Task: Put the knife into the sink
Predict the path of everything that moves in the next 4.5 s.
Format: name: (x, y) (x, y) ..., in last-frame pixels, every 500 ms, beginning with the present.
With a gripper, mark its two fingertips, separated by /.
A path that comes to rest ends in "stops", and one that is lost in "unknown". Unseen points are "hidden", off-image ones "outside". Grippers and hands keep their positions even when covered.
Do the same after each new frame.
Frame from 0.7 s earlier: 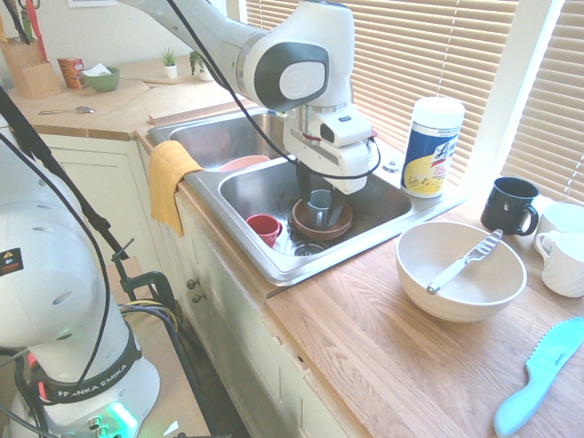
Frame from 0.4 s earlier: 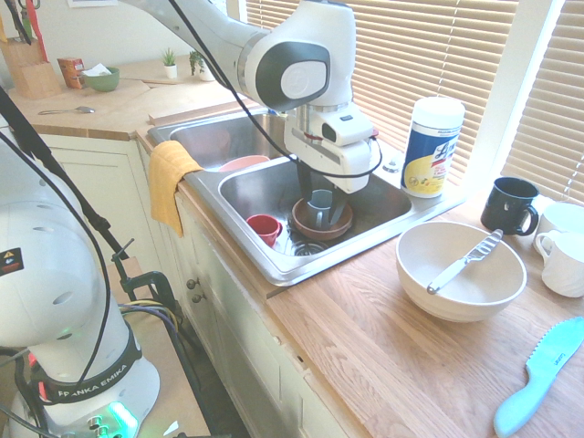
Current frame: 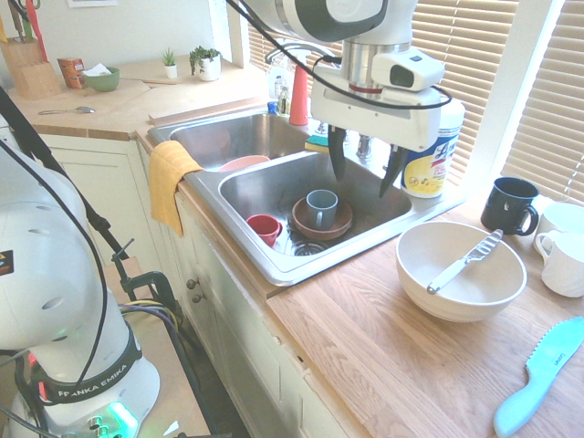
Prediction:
table knife with white handle: (465, 261) (465, 261) (465, 261) (465, 261) (466, 260) (466, 250) (438, 204) (374, 182) (334, 216) (329, 231)
gripper: (383, 196)/(344, 179) (457, 248)/(403, 230) (473, 278)/(422, 255) (473, 283)/(426, 262) (462, 284)/(434, 270) (454, 276)/(448, 273) (446, 205)/(442, 203) (356, 185)/(354, 184) (314, 223)/(313, 222) (317, 239)/(316, 238)

